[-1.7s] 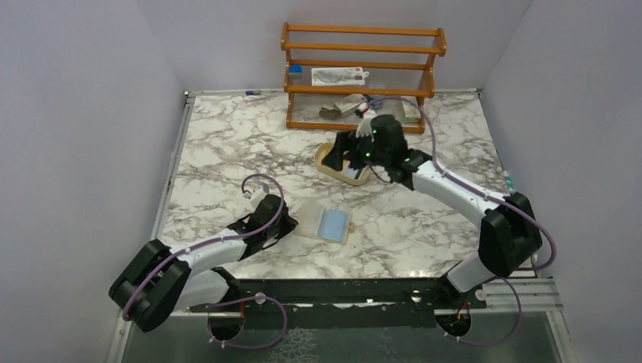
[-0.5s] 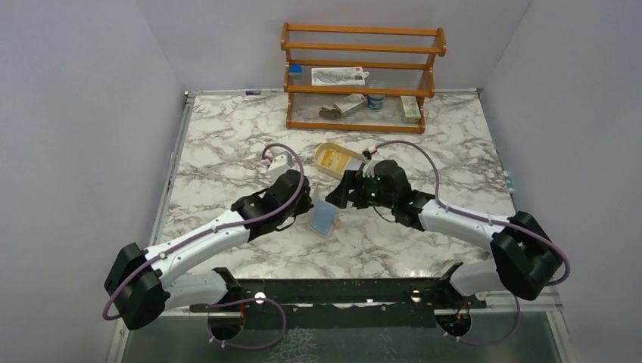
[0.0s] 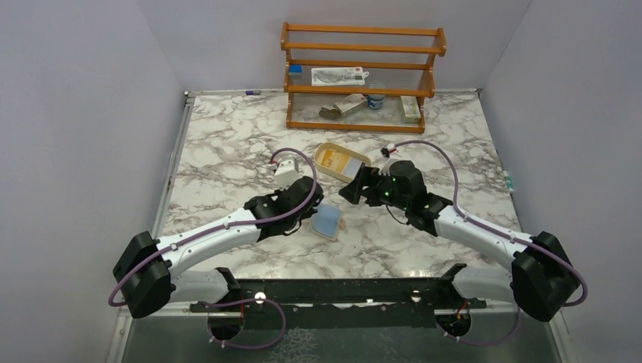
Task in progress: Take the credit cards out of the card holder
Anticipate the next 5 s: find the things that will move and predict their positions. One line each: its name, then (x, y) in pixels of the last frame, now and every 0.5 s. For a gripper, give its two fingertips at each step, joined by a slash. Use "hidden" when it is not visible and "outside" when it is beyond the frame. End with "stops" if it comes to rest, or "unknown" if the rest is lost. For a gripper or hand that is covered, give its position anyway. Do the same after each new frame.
beige and blue card holder: (325, 220) (338, 222) (347, 224) (353, 226) (339, 220) stops
robot's left gripper: (308, 203)/(308, 203) (323, 212)/(323, 212) (334, 214)/(334, 214) (355, 213)/(355, 213) (303, 198)/(314, 195) (307, 215)/(326, 211) (321, 211)/(337, 206) (324, 215)/(333, 212) (323, 213)/(326, 212) (319, 216)/(322, 215) (318, 213)/(319, 213)
robot's right gripper: (341, 191)/(360, 192) (356, 194)/(377, 198) (368, 198)/(389, 204) (363, 219)/(381, 226) (360, 217)/(377, 222) (356, 220)/(373, 224) (352, 216)/(367, 219) stops

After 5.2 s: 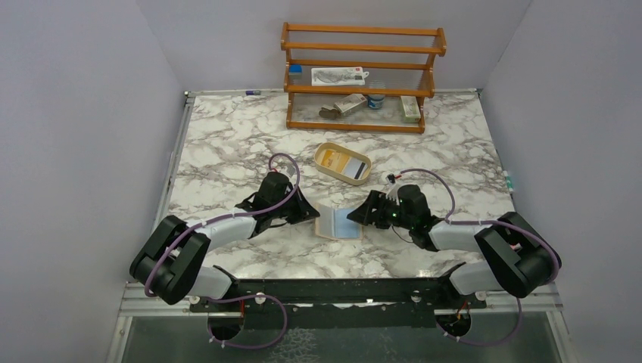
beige and blue card holder: (338, 223) (334, 219) (330, 216) (328, 218) (328, 219) (326, 220) (323, 223) (319, 225) (317, 223) (318, 216) (314, 216)
robot's left gripper: (318, 213)/(318, 213) (316, 208)/(316, 208) (314, 204)/(314, 204) (313, 206)/(313, 206) (313, 207)/(313, 207) (310, 209)/(310, 209) (304, 213)/(304, 213) (305, 207)/(305, 207) (304, 208)/(304, 208) (302, 200)/(302, 200) (305, 199)/(305, 199)
robot's right gripper: (348, 216)/(362, 219) (349, 217)/(364, 219) (317, 192)/(336, 187) (315, 203)/(333, 200) (313, 202)/(331, 199) (309, 204)/(327, 200) (304, 208)/(322, 203) (309, 216)/(328, 210) (327, 218)/(350, 211) (328, 207)/(352, 200) (335, 211)/(358, 205)

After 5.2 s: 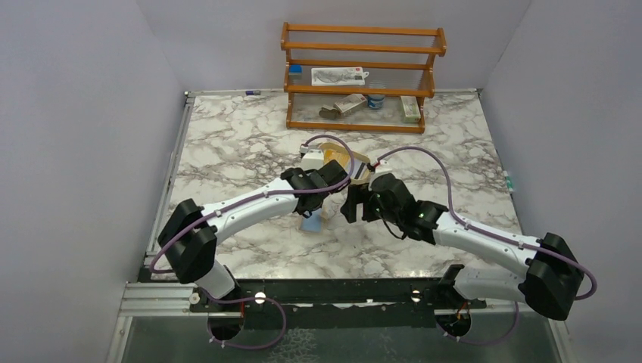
robot's left gripper: (302, 200)/(302, 200) (289, 211)/(289, 211) (298, 209)/(298, 209) stops
robot's right gripper: (343, 208)/(366, 203) (333, 210)/(353, 202) (301, 210)/(315, 199) (310, 231)/(326, 220) (313, 232)/(329, 221) (309, 230)/(326, 216) (310, 235)/(326, 219) (311, 229)/(330, 213) (315, 230)/(334, 215) (307, 230)/(327, 214) (308, 224)/(330, 209)

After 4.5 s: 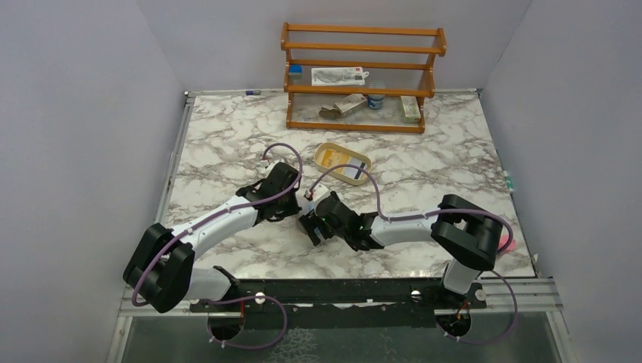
robot's left gripper: (297, 209)/(297, 209) (297, 209)/(297, 209) (299, 209)/(299, 209) (298, 211)/(298, 211) (298, 220)/(298, 220) (298, 221)/(298, 221) (298, 223)/(298, 223) (297, 220)/(297, 220) (300, 216)/(300, 216) stops
robot's right gripper: (307, 230)/(327, 214) (308, 224)/(330, 209) (318, 215)/(343, 207) (333, 204)/(358, 203) (305, 204)/(323, 192) (299, 225)/(315, 220) (297, 225)/(313, 220) (297, 228)/(311, 225) (297, 232)/(310, 230) (296, 231)/(303, 230) (300, 235)/(305, 234)

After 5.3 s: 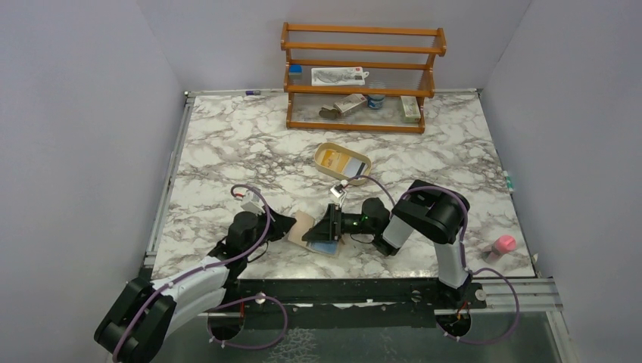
robot's left gripper: (295, 219)/(295, 219) (294, 222)/(294, 222) (292, 225)/(292, 225) (290, 222)/(290, 222) (291, 219)/(291, 219) (288, 221)/(288, 221) (286, 219)/(286, 219) (284, 220)/(284, 220) stops
robot's right gripper: (302, 238)/(306, 237) (301, 236)/(303, 235) (300, 234)/(305, 233) (300, 231)/(311, 234) (300, 227)/(312, 235) (301, 224)/(312, 238) (290, 220)/(304, 235) (292, 218)/(306, 233) (286, 207)/(300, 221) (292, 218)/(309, 232) (282, 217)/(298, 232)

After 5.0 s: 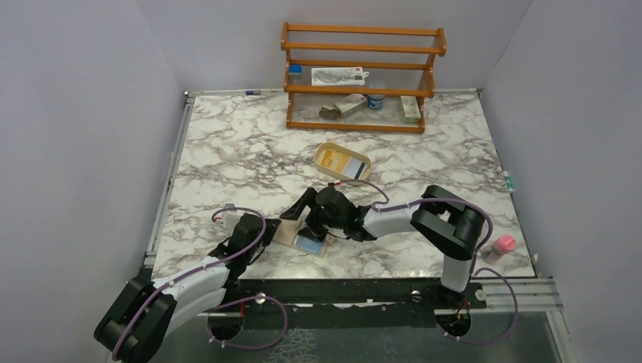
beige and blue card holder: (302, 237) (299, 239) (301, 235) (304, 235) (312, 240) (316, 231) (314, 231) stops
robot's left gripper: (279, 220)/(279, 220) (277, 219)/(277, 219) (278, 219)/(278, 219) (277, 217)/(277, 217) (278, 217)/(278, 217) (280, 219)/(292, 206) (286, 217)/(300, 207) (290, 213)/(299, 207) (289, 211)/(295, 206) (290, 210)/(294, 205) (291, 206)/(294, 203)
robot's right gripper: (282, 217)/(298, 232) (282, 217)/(297, 232) (281, 210)/(294, 223) (268, 214)/(285, 227) (280, 218)/(296, 231) (292, 209)/(303, 222) (293, 212)/(299, 222) (294, 216)/(299, 226) stops

